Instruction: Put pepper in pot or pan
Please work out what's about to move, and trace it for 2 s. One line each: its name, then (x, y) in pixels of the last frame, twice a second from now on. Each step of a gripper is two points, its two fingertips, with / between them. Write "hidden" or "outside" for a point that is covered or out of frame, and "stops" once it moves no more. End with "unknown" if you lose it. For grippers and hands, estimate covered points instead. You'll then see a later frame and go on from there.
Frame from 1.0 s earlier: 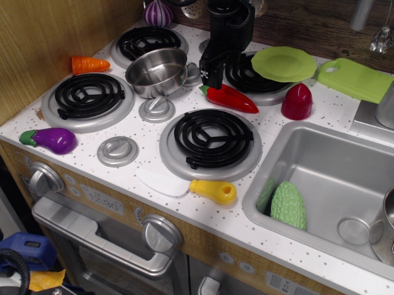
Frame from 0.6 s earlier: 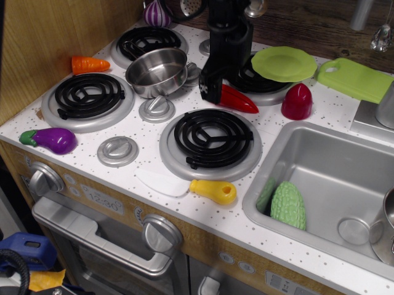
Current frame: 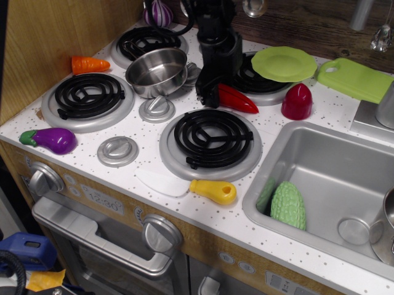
red chili pepper: (229, 98) (227, 92) (208, 72) (181, 59) (154, 74)
black robot gripper: (212, 107)/(228, 85) (209, 100)/(220, 84) (188, 78)/(200, 62) (161, 59)/(177, 44) (143, 52)/(167, 37)

